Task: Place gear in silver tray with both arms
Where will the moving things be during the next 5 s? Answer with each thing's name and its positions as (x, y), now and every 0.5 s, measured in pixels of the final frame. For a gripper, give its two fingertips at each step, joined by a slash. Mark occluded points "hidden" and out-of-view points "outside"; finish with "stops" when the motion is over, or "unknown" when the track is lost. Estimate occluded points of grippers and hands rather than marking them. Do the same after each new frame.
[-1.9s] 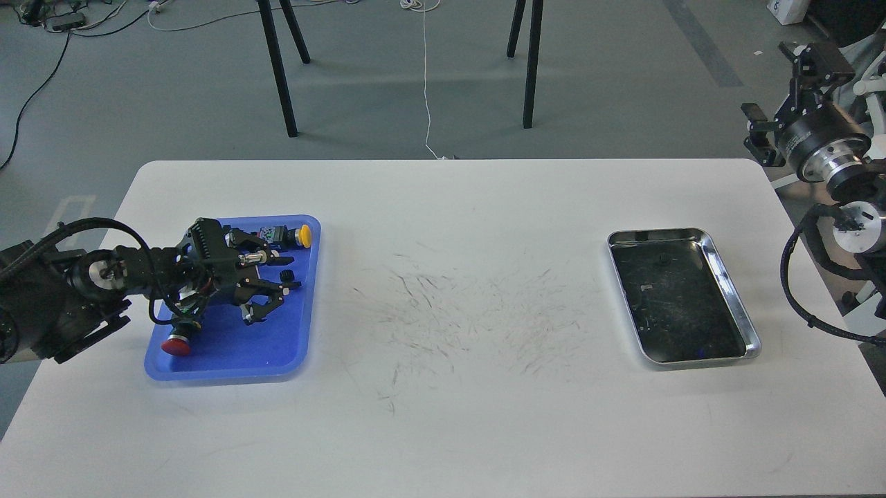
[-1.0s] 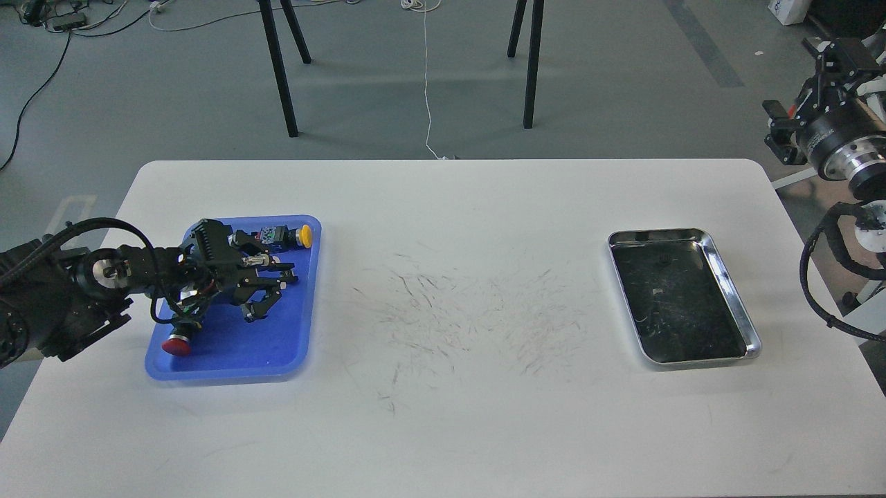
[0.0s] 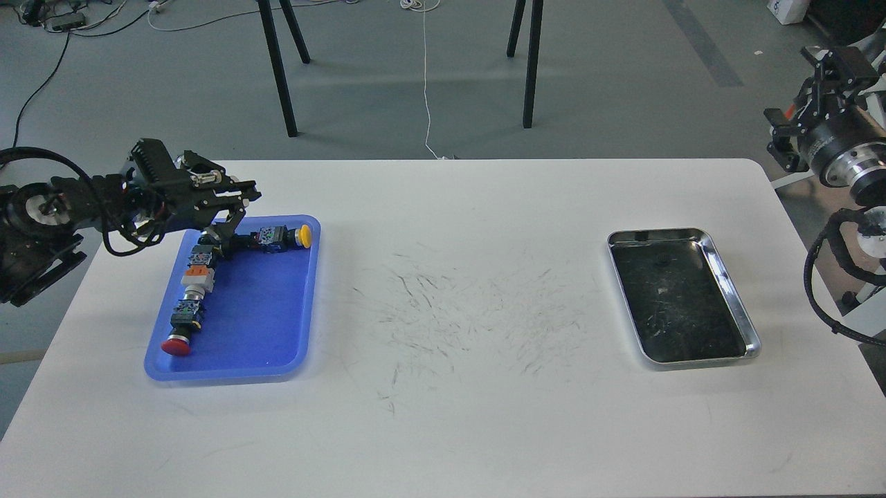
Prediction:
small black gear: (252, 191) (333, 130) (439, 101) (514, 218) (545, 318) (571, 407) (587, 440) (598, 464) (604, 478) (609, 490) (608, 488)
robot's left gripper: (257, 190)/(253, 183) (319, 124)/(313, 119) (445, 99)/(438, 99) (533, 217)/(525, 215) (514, 283)/(507, 278) (523, 265)/(493, 251) (501, 189)/(467, 198) (489, 129)/(458, 150) (419, 41)/(402, 83) (405, 27)/(390, 70) (389, 14)/(376, 60)
robot's right gripper: (807, 51)/(772, 107) (807, 57)/(774, 113) (810, 62)/(778, 118) (807, 78)/(776, 133) (804, 81)/(774, 135) (799, 84)/(771, 138) (776, 113)/(757, 164) (759, 120)/(747, 170) (649, 158)/(661, 197) (581, 196)/(600, 226) (551, 221)/(575, 245)

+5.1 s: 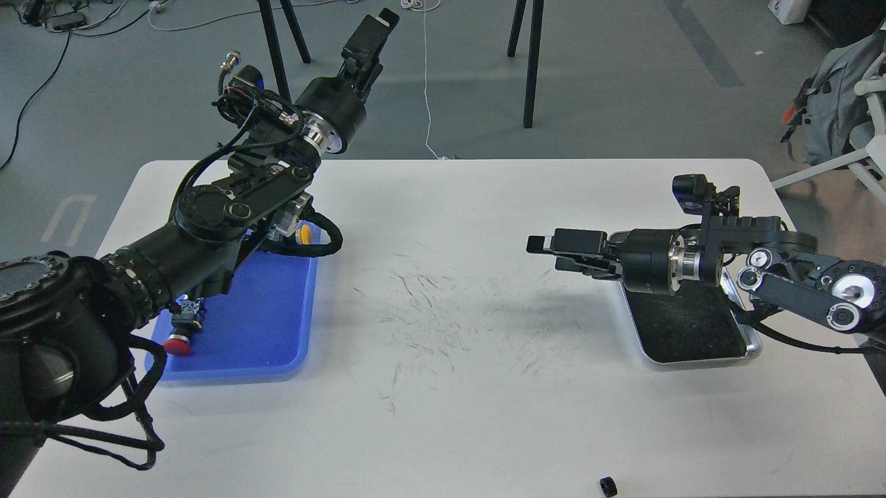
robot's right gripper: (533, 240)/(559, 259) (537, 333)/(566, 321) (552, 340)/(578, 312) (594, 413)/(616, 372) (602, 461)/(621, 416) (603, 485)/(622, 444) (603, 494)/(621, 457) (613, 493)/(629, 458) (605, 485)/(621, 451) (600, 493)/(615, 456) (603, 494)/(616, 459)

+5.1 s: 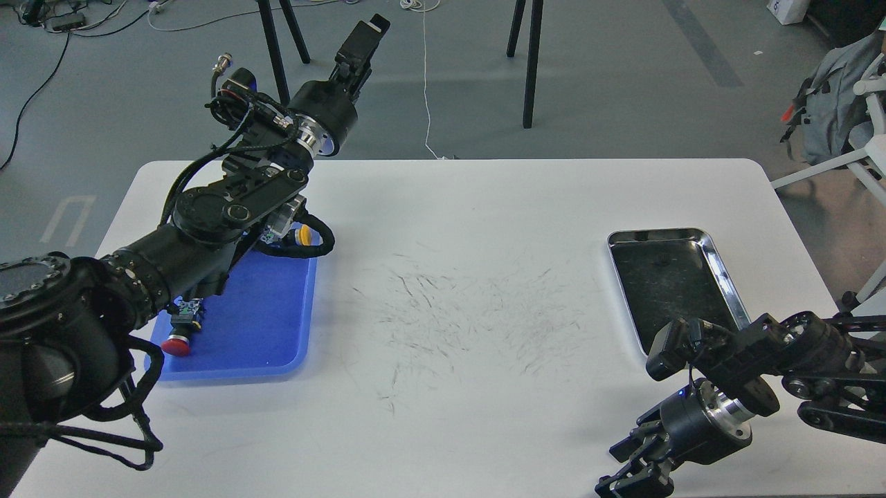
small black gear: (606, 486) (606, 486) (606, 486) (606, 486) (603, 488) (601, 490) (594, 433) (572, 311) (617, 174) (674, 192) (699, 252)
robot's left gripper: (378, 21)/(364, 66) (379, 24)/(365, 68) (377, 26)/(363, 69) (376, 25)/(361, 69) (374, 34)/(359, 77) (372, 39)/(358, 81) (373, 39)/(358, 81) (383, 49)/(367, 90) (389, 51)/(373, 93) (389, 50)/(373, 92) (397, 55)/(380, 96)
robot's right gripper: (603, 494)/(615, 459) outside/(610, 467) outside/(613, 485) outside/(611, 485) outside/(608, 491) outside (596, 441)/(597, 440) (572, 312)/(572, 312) (610, 174)/(611, 174) (682, 193)/(683, 193) (699, 285)/(700, 286)

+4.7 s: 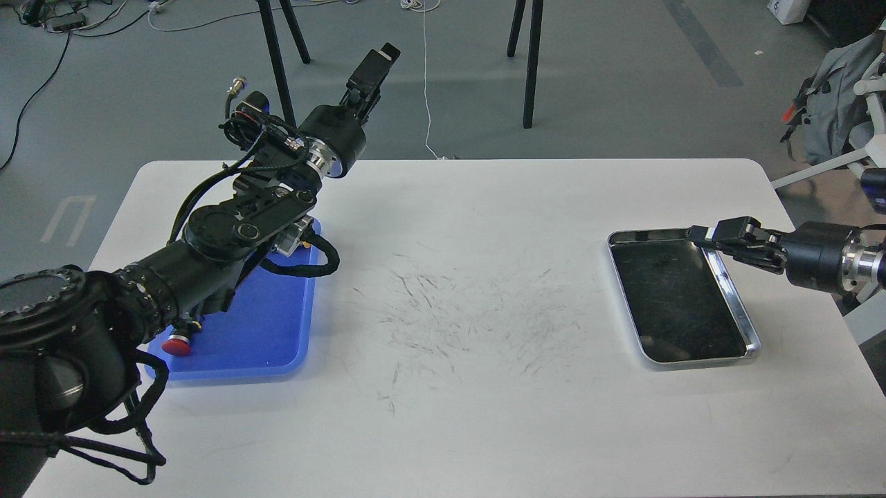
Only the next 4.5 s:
small black gear: (695, 234) (703, 269) (712, 305) (703, 307) (692, 306) stops
robot's left gripper: (391, 52)/(374, 93) (398, 57)/(381, 97) (398, 57)/(381, 98) (398, 59)/(381, 99) (397, 61)/(380, 101) (397, 59)/(380, 99) (404, 59)/(386, 100) (408, 60)/(390, 100) (417, 65)/(399, 105) (412, 73)/(396, 113)
robot's right gripper: (694, 245)/(695, 246) (700, 303)/(701, 303) (711, 314)/(712, 314) (700, 309)/(701, 310) (685, 304)/(707, 314) (688, 286)/(715, 298) (694, 234)/(733, 244) (683, 170)/(716, 187) (698, 114)/(707, 155) (700, 75)/(684, 125)

